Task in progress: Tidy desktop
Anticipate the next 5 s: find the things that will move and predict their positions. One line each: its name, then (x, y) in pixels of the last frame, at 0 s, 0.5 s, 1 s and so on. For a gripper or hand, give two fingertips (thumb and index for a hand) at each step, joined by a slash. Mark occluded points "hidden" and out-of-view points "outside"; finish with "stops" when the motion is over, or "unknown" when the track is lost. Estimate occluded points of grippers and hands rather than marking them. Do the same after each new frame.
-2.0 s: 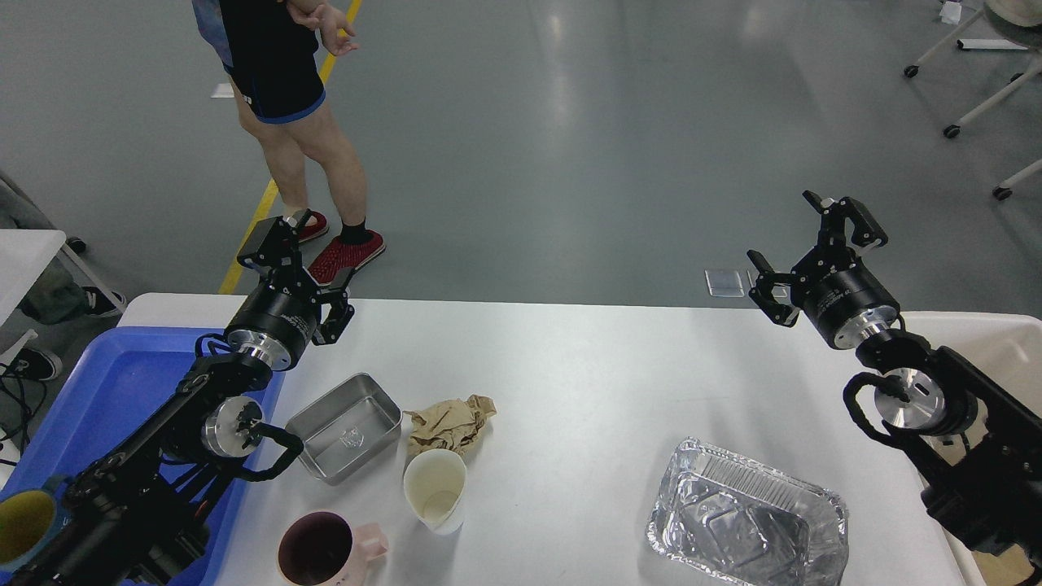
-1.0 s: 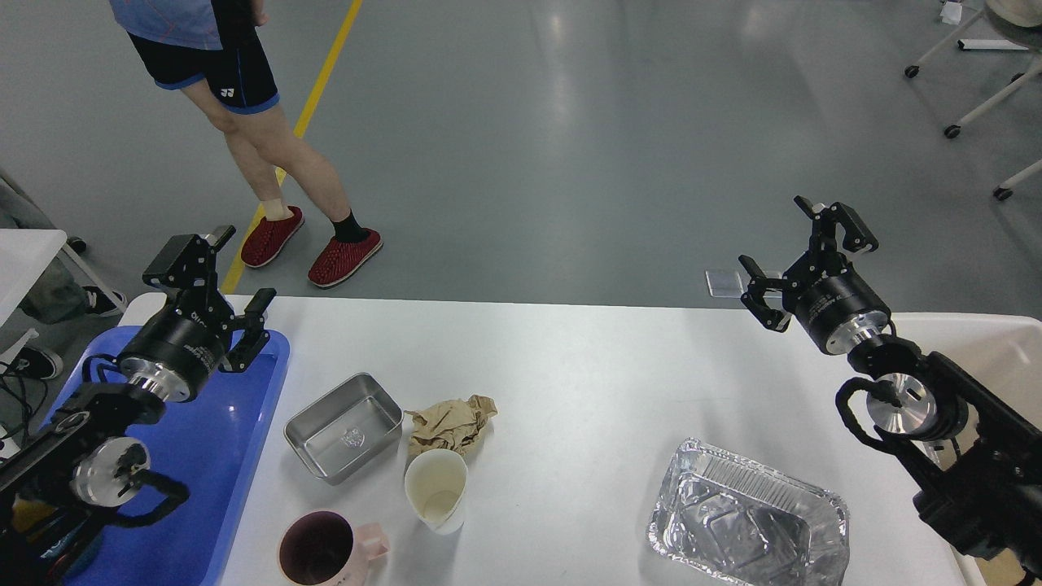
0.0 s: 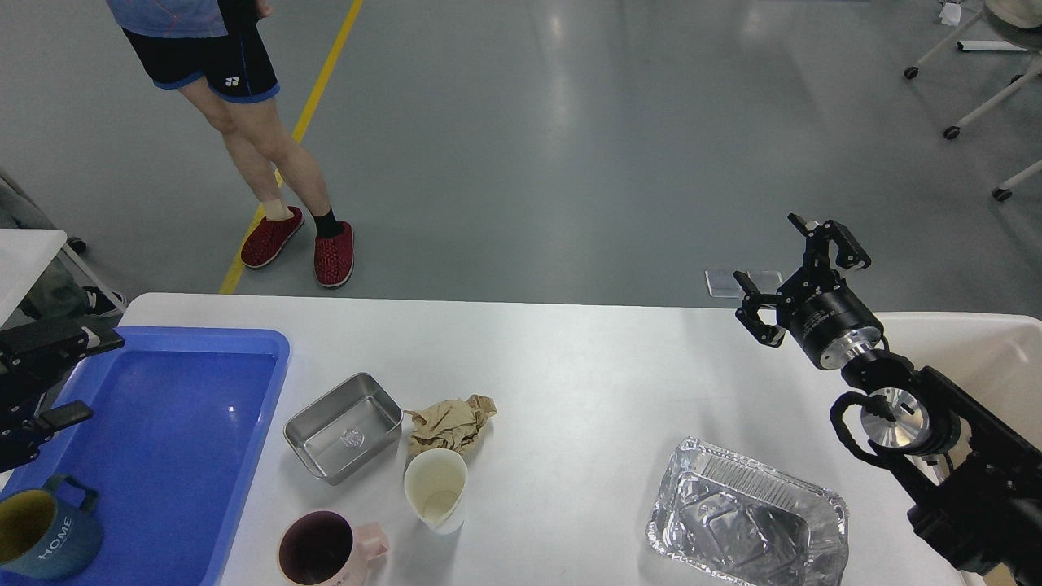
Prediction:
pink mug: (327, 555) (327, 555) (327, 555) (327, 555) (327, 555) (327, 555) (317, 556) (317, 545) (229, 502) (72, 411) (69, 404)
person's hand: (270, 8)/(265, 16) (264, 11)/(259, 19) (257, 8)/(254, 16) (257, 5)/(254, 13) (260, 5)/(256, 13) (260, 5)/(257, 13) (266, 4)/(263, 12) (289, 14)/(285, 25) (296, 8)/(293, 20) outside outside
robot's left gripper: (108, 344)/(75, 409) (90, 361)/(49, 426) (209, 448)/(178, 511) (256, 507)/(216, 559) (298, 520)/(256, 563) (310, 537)/(272, 574) (294, 565)/(282, 576) (299, 560)/(298, 560) (206, 520)/(204, 521) (31, 427)/(27, 430) (39, 429)/(34, 433)
robot's right gripper: (786, 212)/(737, 264) (775, 215)/(726, 267) (770, 218)/(721, 269) (770, 218)/(721, 269) (762, 220)/(713, 271) (761, 220)/(713, 271) (762, 224)/(713, 275) (761, 225)/(713, 277) (761, 229)/(713, 280) stops

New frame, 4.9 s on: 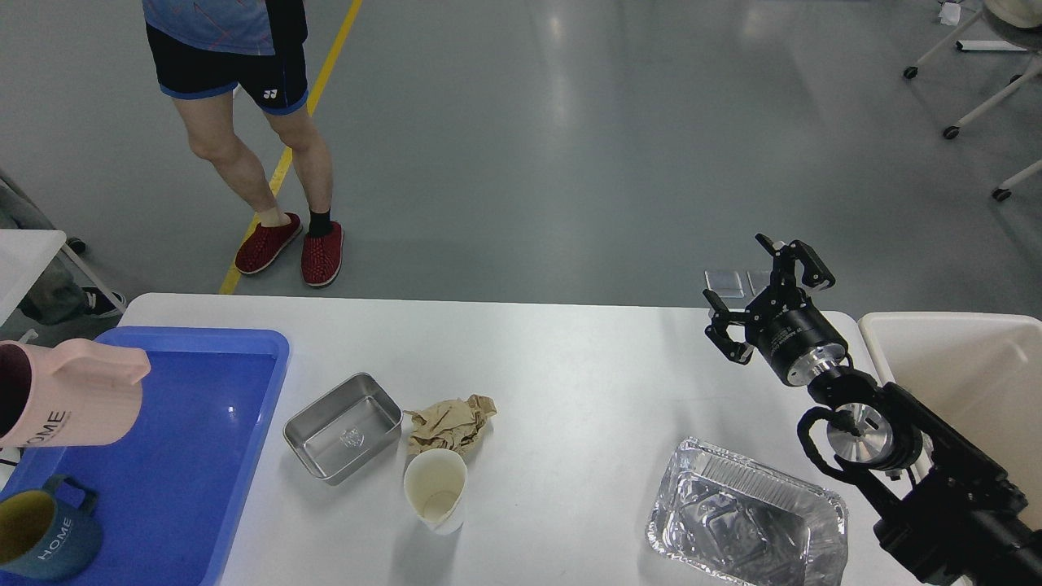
pink mug: (65, 394) (95, 469) (117, 526) (137, 527) (148, 521) (137, 528) stops
person's hand: outside outside outside outside outside outside (334, 31)/(326, 44) (282, 65)/(260, 86) (300, 14)/(290, 24) (307, 1)/(300, 6) (312, 0)/(305, 4)
robot's left gripper: (27, 416)/(23, 419) (105, 518)/(100, 522) (86, 549)/(80, 555) (115, 528)/(72, 567) (135, 482)/(91, 523) (43, 412)/outside outside (174, 391)/(126, 431) (293, 415)/(252, 452) (310, 425)/(273, 461) (318, 444)/(302, 460)
robot's right gripper: (755, 232)/(707, 282) (751, 241)/(704, 291) (752, 247)/(705, 297) (746, 252)/(699, 302) (741, 252)/(695, 301) (738, 251)/(692, 301) (737, 253)/(691, 303) (732, 255)/(686, 304) stops

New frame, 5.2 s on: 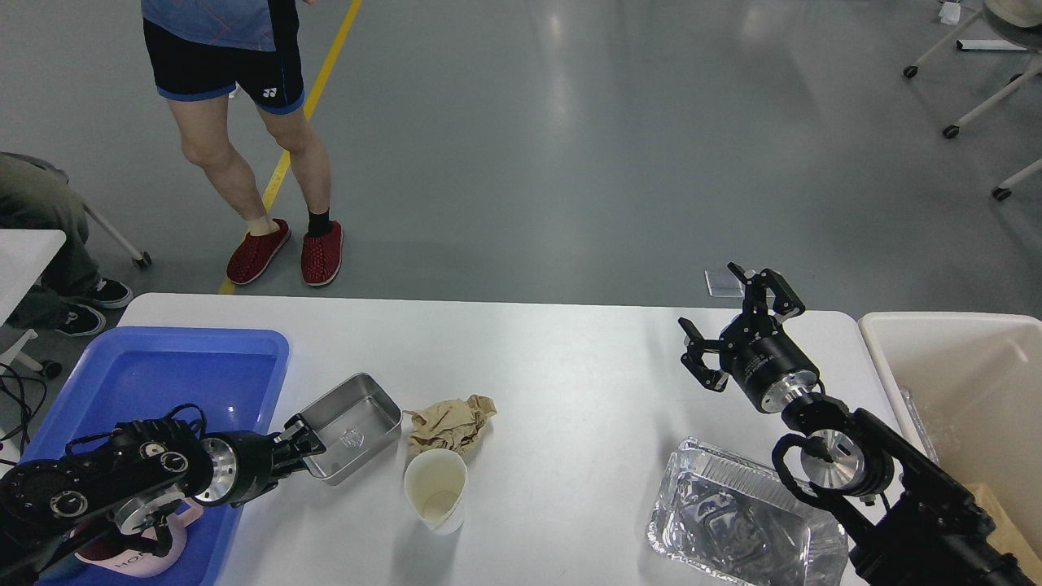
small steel container: (344, 428) (338, 423) (314, 411) (221, 358) (117, 294) (92, 298) (130, 353) (144, 374) (154, 392) (156, 400) (156, 400)
person's hand: (314, 0)/(308, 3) (235, 106)/(218, 127) (243, 119)/(227, 140) (248, 142)/(233, 158) (253, 154)/(237, 165) (284, 137)/(273, 147) (337, 19)/(328, 29) outside outside outside outside
robot's left gripper: (317, 447)/(306, 457) (303, 453)/(302, 454) (287, 437)/(287, 438) (203, 386)/(202, 386) (48, 306)/(47, 306) (47, 324)/(45, 325) (90, 392)/(88, 394) (118, 411)/(115, 415) (125, 427)/(111, 446) (124, 358)/(89, 413) (182, 266)/(146, 317)

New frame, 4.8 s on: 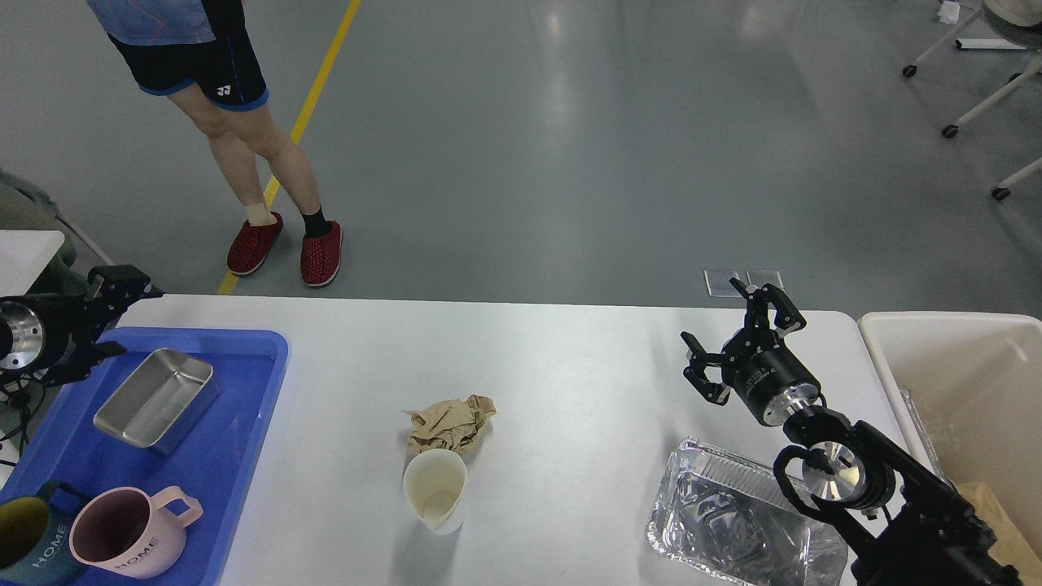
aluminium foil tray: (747, 519) (747, 519) (747, 519) (747, 519) (747, 519) (747, 519) (747, 519) (747, 519) (747, 519) (747, 519) (729, 443)
robot's left gripper: (150, 299)/(116, 352) (239, 240)/(203, 291) (262, 89)/(285, 166) (333, 167)/(377, 221) (349, 229)/(396, 275) (343, 247)/(389, 292) (345, 254)/(390, 298) (353, 261)/(396, 307) (355, 275)/(397, 321) (352, 279)/(394, 325) (349, 286)/(390, 331)
robot's right gripper: (729, 276)/(685, 325) (729, 275)/(685, 324) (729, 276)/(685, 325) (739, 263)/(692, 312) (752, 286)/(725, 344) (868, 373)/(884, 443) (1010, 441)/outside (872, 533)/outside (824, 530)/(856, 569) (818, 544)/(818, 544) (799, 503)/(799, 503)

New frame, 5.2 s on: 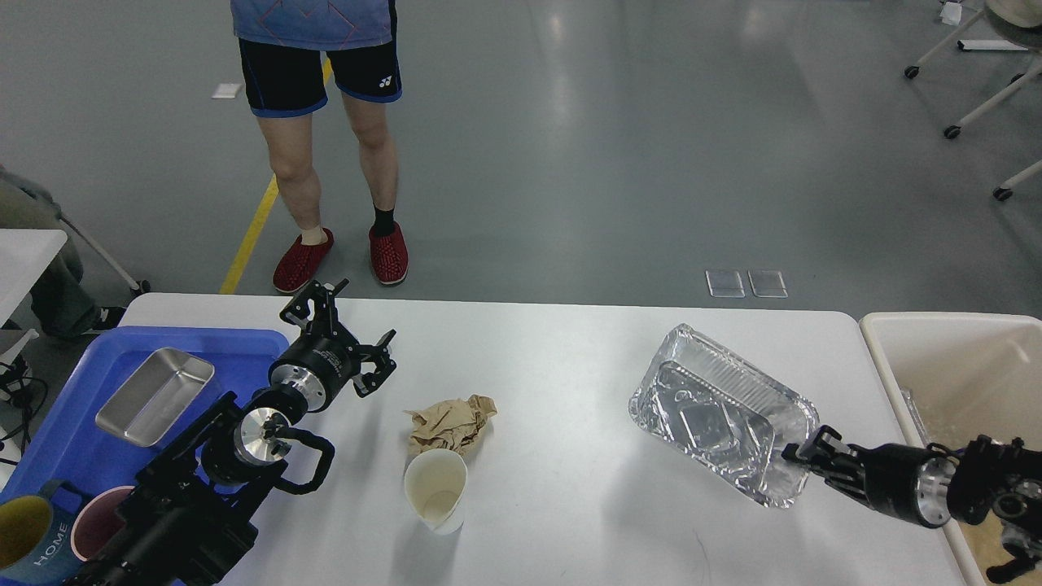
aluminium foil tray: (723, 415) (657, 350) (595, 350) (563, 356) (551, 357) (548, 357) (538, 350) stops
robot's left gripper: (350, 285)/(391, 331) (341, 302)/(382, 347) (324, 287)/(365, 334) (375, 283)/(404, 336) (351, 273)/(363, 335) (270, 317)/(241, 377) (180, 339)/(134, 395) (220, 363)/(170, 410) (367, 416)/(317, 447) (424, 462)/(370, 483) (436, 467)/(385, 484)
robot's right gripper: (782, 451)/(782, 451) (718, 380)/(718, 380) (636, 349)/(636, 349) (621, 357)/(621, 357) (622, 359)/(622, 359) (620, 365)/(620, 365) (607, 353)/(607, 353) stops

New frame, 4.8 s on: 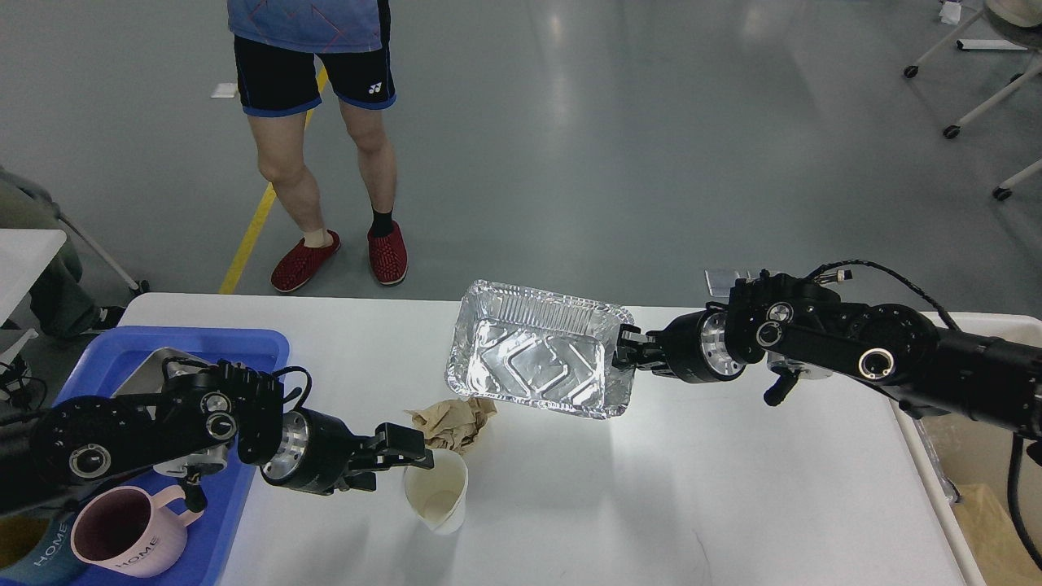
aluminium foil tray: (541, 350) (540, 352) (540, 351) (543, 352) (541, 352) (533, 354) (526, 355) stops
white paper cup: (436, 492) (436, 492) (439, 490) (413, 472) (353, 402) (353, 320) (372, 249) (508, 313) (537, 343) (545, 364) (560, 356)
robot's left gripper: (429, 461)/(378, 480) (445, 474)/(402, 488) (433, 486)/(429, 487) (409, 481)/(408, 481) (273, 379)/(272, 380) (165, 289)/(164, 290) (388, 256)/(386, 257) (512, 313)/(510, 313) (513, 350)/(503, 352) (552, 341)/(505, 349) (557, 238)/(505, 255)
robot's right gripper: (611, 358)/(611, 358) (610, 361)/(610, 361) (609, 362)/(609, 362) (614, 360)/(614, 360) (615, 361)/(615, 361) (607, 362)/(607, 362) (598, 362)/(598, 362) (595, 362)/(595, 362) stops

